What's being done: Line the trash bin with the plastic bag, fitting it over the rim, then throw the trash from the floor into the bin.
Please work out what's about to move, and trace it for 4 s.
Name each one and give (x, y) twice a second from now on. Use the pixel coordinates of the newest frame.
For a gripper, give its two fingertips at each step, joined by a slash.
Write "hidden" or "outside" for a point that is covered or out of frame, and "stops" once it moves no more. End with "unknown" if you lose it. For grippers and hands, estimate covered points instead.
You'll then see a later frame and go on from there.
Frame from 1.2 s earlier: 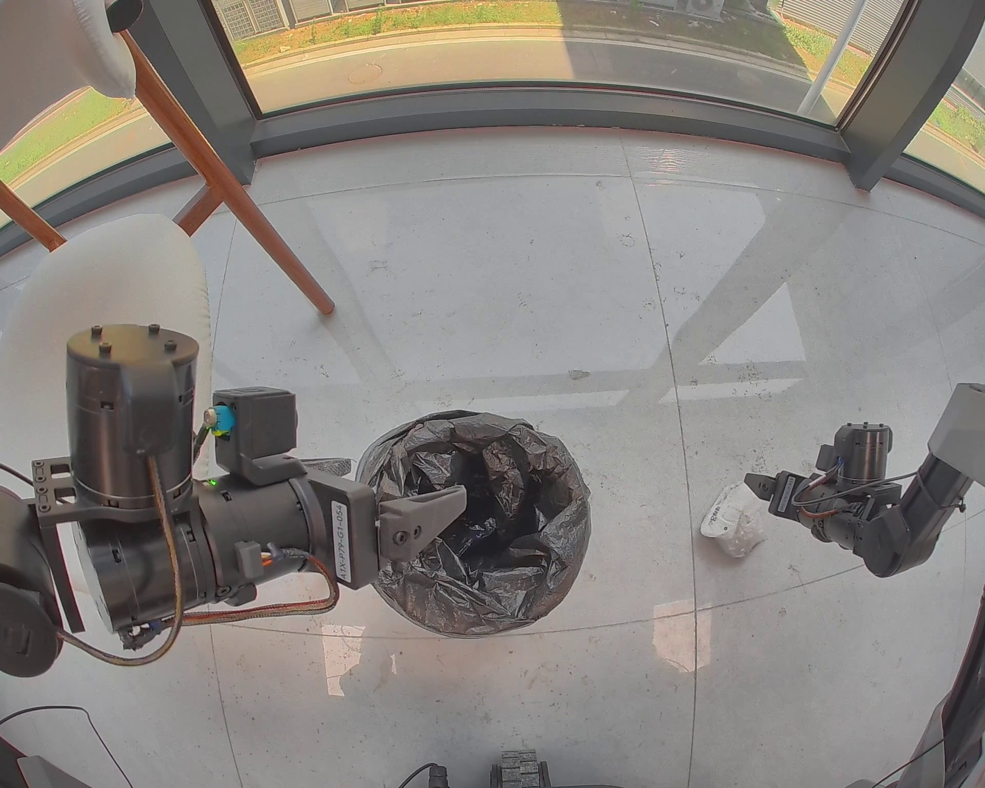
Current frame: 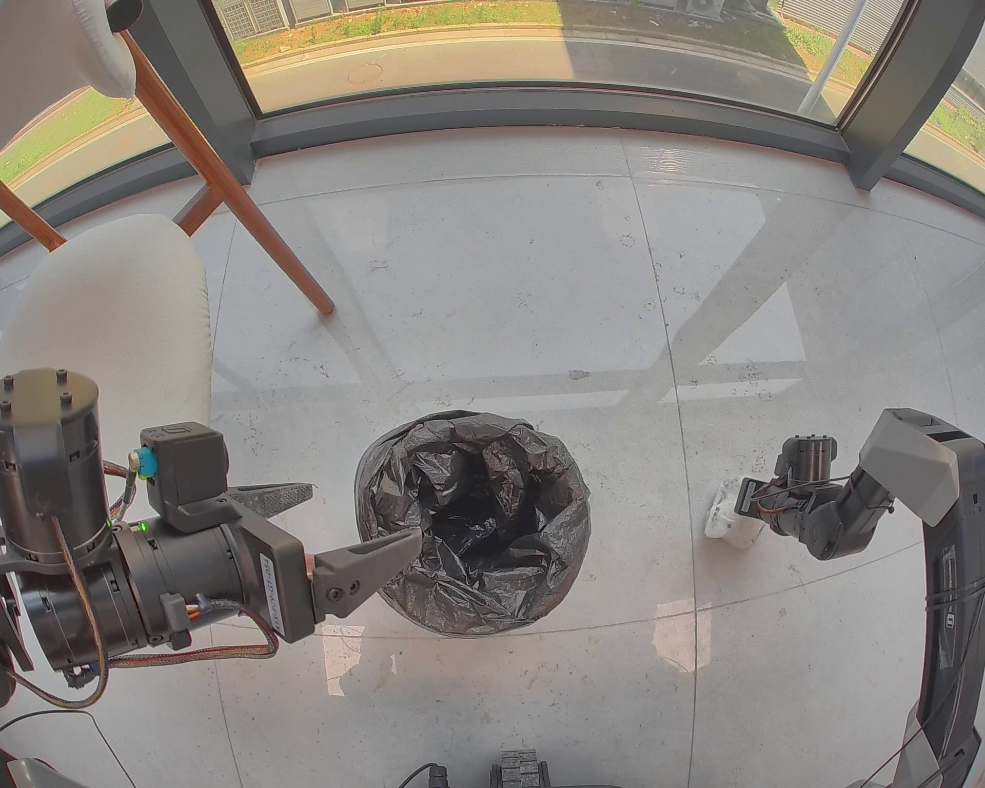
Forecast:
white plastic bag of trash: (736, 516) (676, 479) (573, 454) (502, 502) (460, 531) stops
robot's left gripper: (306, 492)/(412, 535) (303, 496)/(408, 539) (290, 487)/(394, 527) (269, 493)/(368, 530) (213, 477)/(303, 499) (85, 513)/(156, 523) (40, 607)/(106, 636) (58, 659)/(128, 699) (38, 661)/(104, 683)
robot's right gripper: (745, 495)/(749, 496) (733, 441)/(737, 442) (598, 422)/(604, 422) (492, 410)/(566, 412) (642, 427)/(705, 436) (866, 457)/(906, 460) (918, 603)/(963, 576) (927, 657)/(978, 624) (931, 657)/(982, 624)

